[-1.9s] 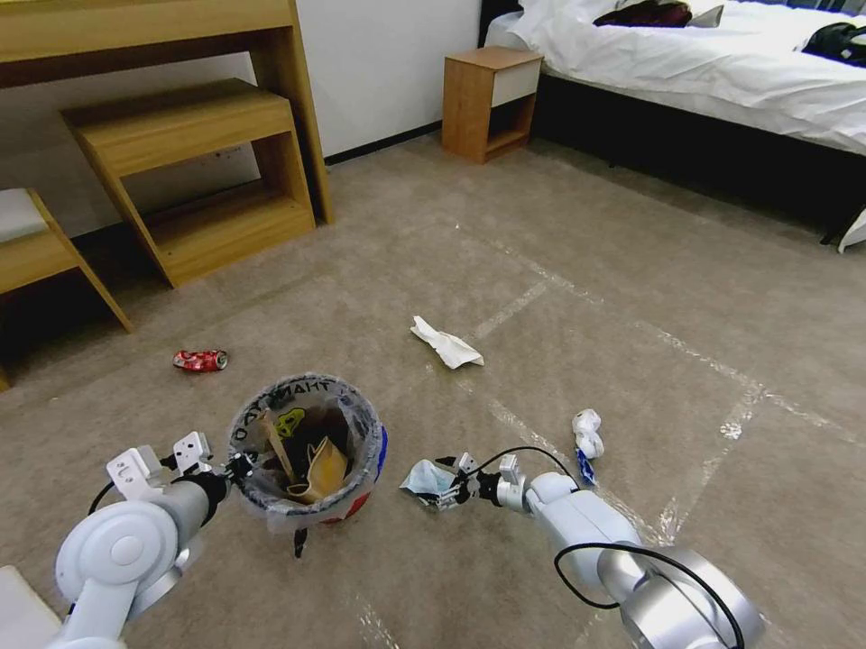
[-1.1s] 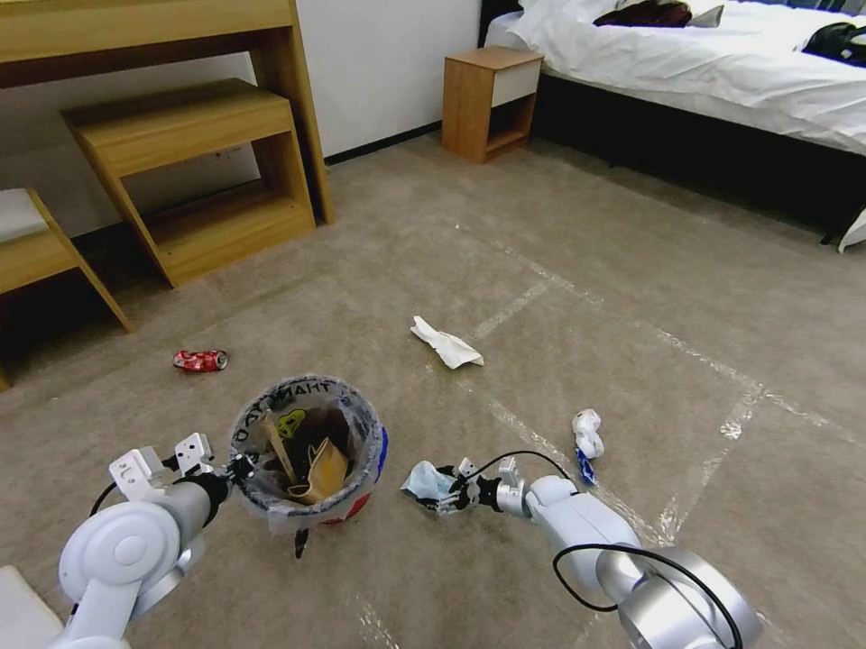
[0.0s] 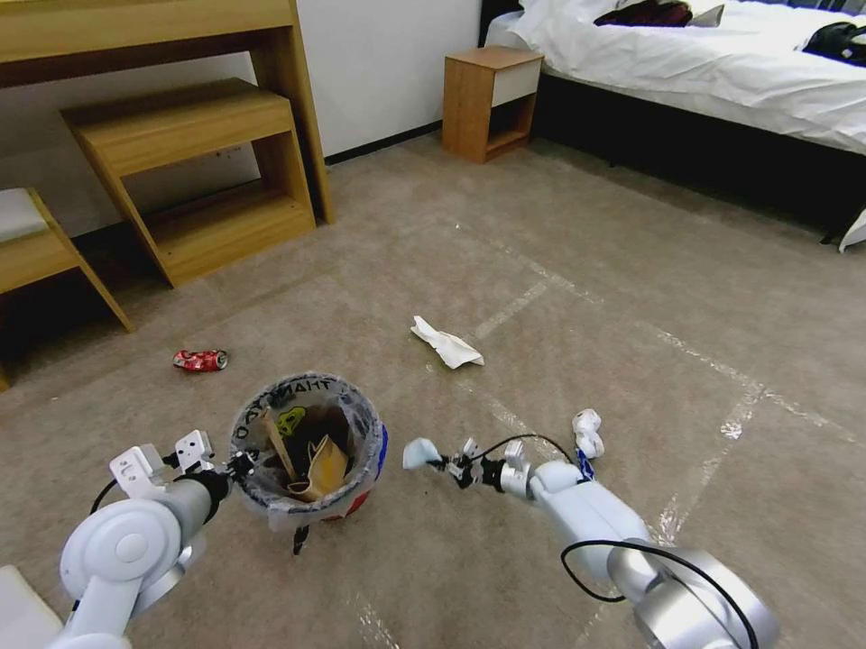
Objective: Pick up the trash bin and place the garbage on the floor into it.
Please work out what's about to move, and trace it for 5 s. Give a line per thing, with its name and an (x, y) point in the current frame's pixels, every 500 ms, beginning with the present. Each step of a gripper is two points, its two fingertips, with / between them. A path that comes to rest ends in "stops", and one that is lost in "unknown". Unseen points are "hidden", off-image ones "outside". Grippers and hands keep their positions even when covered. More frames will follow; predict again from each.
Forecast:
light blue face mask: (424, 454) (432, 385) (407, 314) (373, 331) (345, 377) (324, 403) (303, 429) (304, 429) (329, 476) stops
robot's right gripper: (430, 464)/(430, 464) (441, 387)/(441, 387) (433, 293)/(433, 293) (382, 326)/(382, 326) (352, 411)/(352, 411) (330, 438)/(330, 438) (318, 426)/(318, 430) (310, 402)/(312, 445) (318, 388)/(320, 456) (330, 324)/(323, 392) (478, 193)/(442, 241)

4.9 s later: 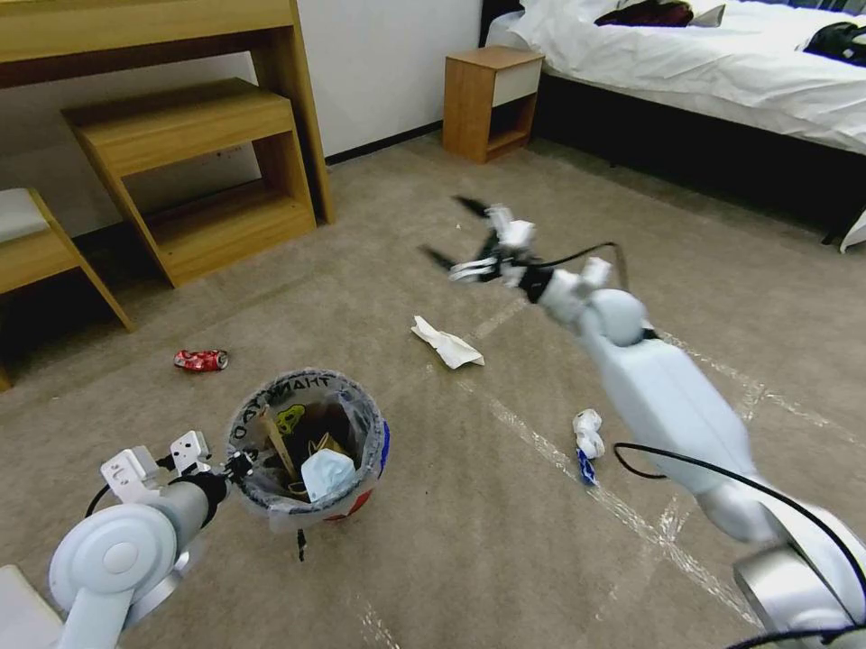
trash bin with plastic liner: (309, 448) (311, 448) (313, 448) (314, 450) (317, 454) (322, 457) (324, 458) (327, 459) (332, 461) stops
light blue face mask: (327, 476) (332, 475) (333, 475) (334, 477) (336, 481) (340, 484) (341, 486) (343, 487) stops
robot's left gripper: (256, 454)/(256, 454) (259, 453)/(259, 453) (259, 453)/(259, 453) (260, 455)/(261, 455) (265, 459)/(265, 459) (270, 461)/(270, 461) (275, 460)/(276, 460) (275, 461)/(275, 461) (278, 464)/(279, 464) stops
robot's right gripper: (441, 202)/(410, 256) (610, 230)/(562, 255) (639, 310)/(594, 321) (617, 360)/(576, 368) (592, 398)/(554, 407) (596, 410)/(557, 417) (603, 410)/(563, 416) (589, 424)/(550, 428) (602, 427)/(562, 430) (609, 432)/(569, 435) (601, 438)/(561, 442)

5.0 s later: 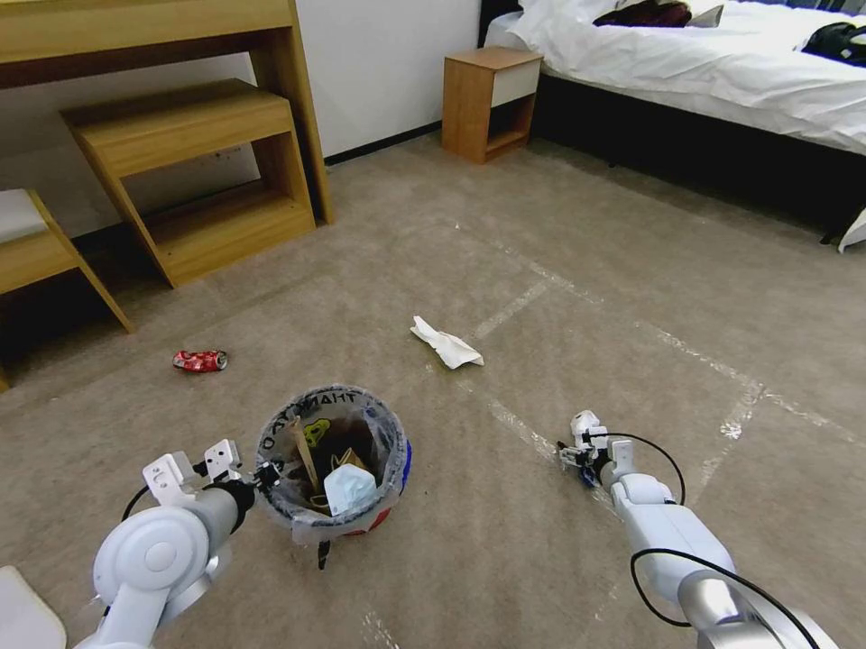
trash bin with plastic liner: (333, 462) (334, 462) (336, 462) (335, 459) (331, 451) (326, 446) stops
light blue face mask: (349, 491) (350, 491) (352, 491) (352, 488) (347, 479) (344, 475) stops
crumpled white and blue plastic bag: (586, 445) (580, 443) (574, 441) (577, 409) (575, 309) (498, 246) (392, 297) (351, 346) (310, 395) (320, 406) (326, 421)
robot's left gripper: (282, 466)/(282, 465) (284, 466)/(284, 466) (284, 465)/(284, 465) (284, 463)/(285, 463) (278, 454)/(278, 454) (273, 450)/(273, 449) (274, 452)/(274, 452) stops
robot's right gripper: (601, 438)/(561, 442) (590, 437)/(558, 440) (575, 433)/(565, 434) (573, 413)/(572, 413) (580, 298)/(578, 298) (492, 241)/(491, 242) (375, 302)/(374, 304) (312, 372)/(312, 374) (300, 399)/(300, 401) (309, 407)/(309, 409) (319, 403)/(317, 434)

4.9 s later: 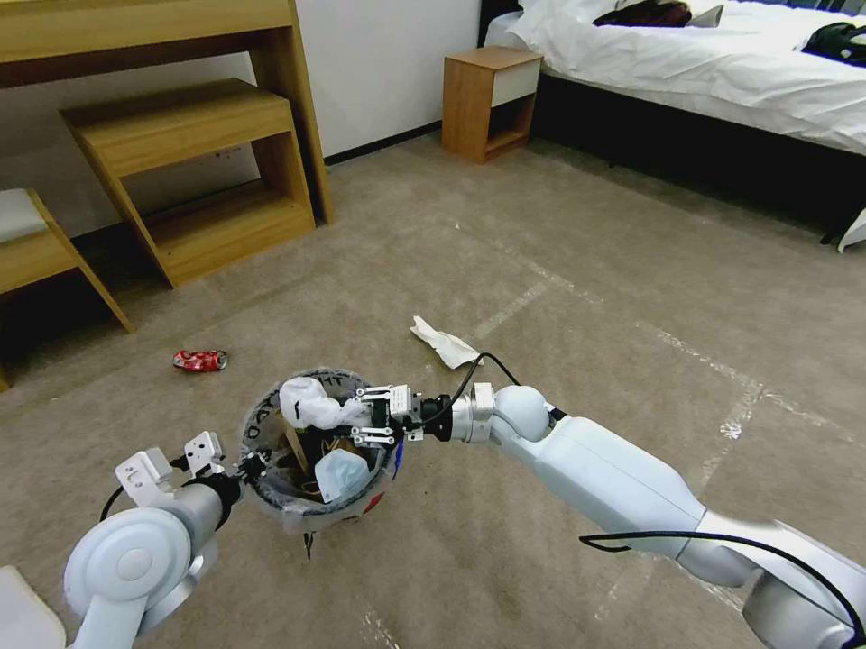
trash bin with plastic liner: (322, 449) (318, 447) (316, 445) (311, 443) (305, 444) (299, 447) (288, 449) (275, 452) stops
light blue face mask: (341, 476) (338, 474) (339, 470) (337, 467) (333, 469) (329, 472) (320, 475) (311, 477) stops
crumpled white and blue plastic bag: (325, 412) (329, 457) (329, 465) (326, 464) (321, 466) (316, 468) (307, 471) (297, 473) stops
white paper tissue: (448, 345) (448, 345) (448, 345) (448, 345) (448, 345) (448, 345) (448, 345) (448, 345) (448, 347) (450, 360) (452, 382)
robot's left gripper: (269, 454)/(269, 454) (265, 452)/(265, 451) (264, 450)/(265, 450) (260, 450)/(260, 450) (254, 450)/(255, 450) (249, 456)/(249, 456) (234, 459)/(234, 459) (217, 464)/(217, 464) stops
robot's right gripper: (319, 405)/(317, 429) (318, 398)/(318, 460) (316, 383)/(317, 454) (373, 226)/(342, 288) (567, 209)/(512, 232) (727, 292)/(651, 295) (743, 353)/(659, 354) (739, 372)/(655, 372) (729, 373)/(647, 373) (721, 372)/(641, 373) (718, 369)/(639, 370)

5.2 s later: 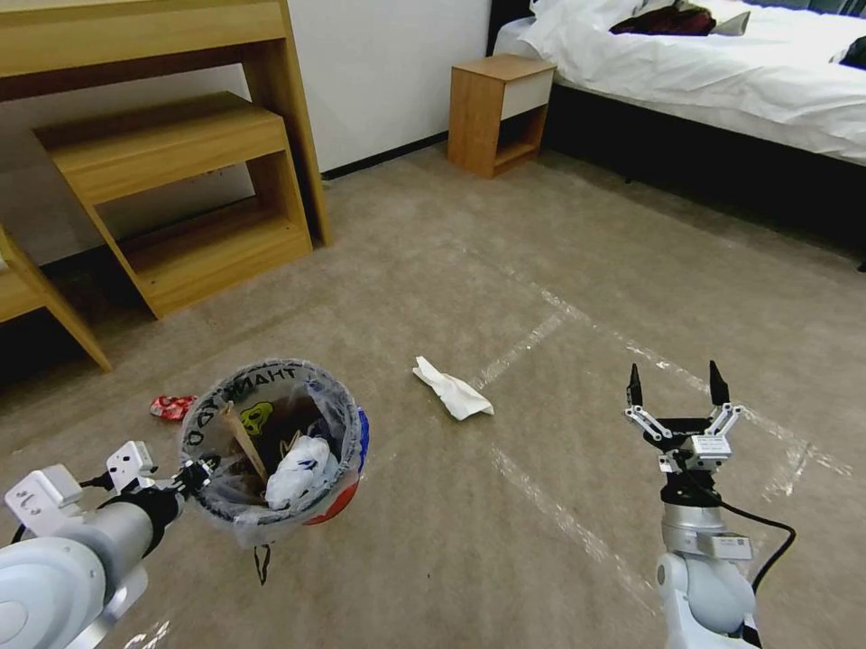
trash bin with plastic liner: (275, 449) (275, 448) (275, 448) (276, 448) (276, 449) (279, 451) (287, 451) (291, 453) (293, 456) stops
light blue face mask: (310, 475) (310, 475) (310, 475) (311, 475) (313, 476) (315, 477) (320, 477) (323, 479) (324, 482) stops
crumpled white and blue plastic bag: (299, 472) (299, 471) (299, 471) (301, 472) (302, 474) (304, 475) (310, 476) (313, 477) (315, 480) stops
white paper tissue: (453, 391) (455, 416) (456, 453) (457, 491) (457, 525) stops
robot's left gripper: (217, 461)/(217, 461) (218, 460)/(218, 460) (218, 460)/(218, 460) (220, 461)/(220, 461) (221, 461)/(221, 461) (221, 465)/(221, 465) (231, 463)/(231, 463) (235, 464)/(235, 464) (236, 468)/(236, 468) (239, 470)/(239, 469) (242, 472)/(242, 472)
robot's right gripper: (715, 366)/(637, 369) (710, 366)/(633, 368) (708, 368)/(631, 371) (705, 370)/(629, 372) (699, 365)/(624, 370) (640, 332)/(584, 371) (569, 439)/(566, 505) (536, 496)/(543, 562) (519, 483)/(511, 536) (524, 486)/(514, 535) (517, 470)/(498, 510)

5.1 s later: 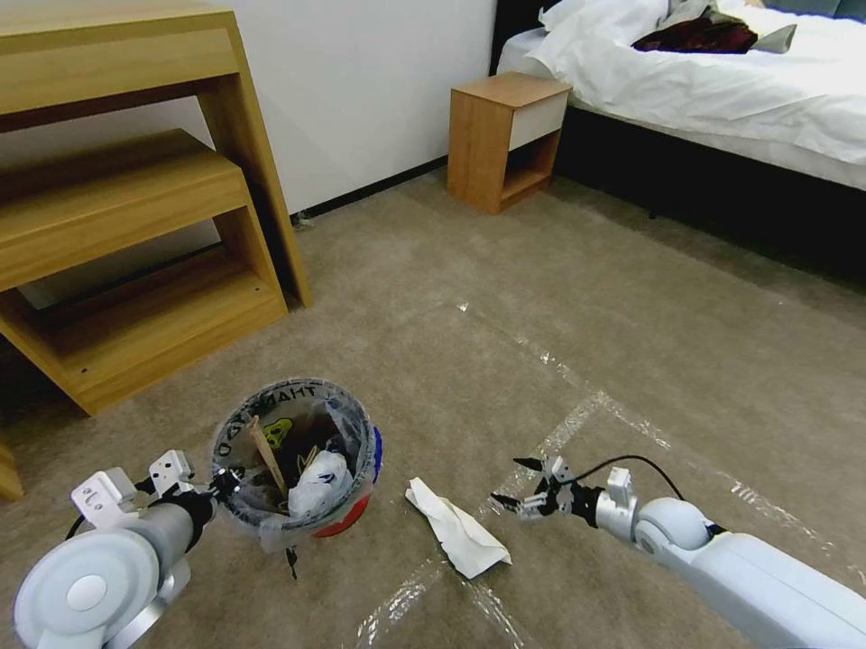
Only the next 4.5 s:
robot's right gripper: (516, 463)/(494, 499) (506, 443)/(482, 477) (490, 455)/(472, 496) (472, 468)/(473, 519) (462, 461)/(470, 511) (445, 473)/(459, 521) (461, 486)/(477, 534) (460, 461)/(475, 509) (474, 484)/(496, 534) (480, 509)/(505, 559)

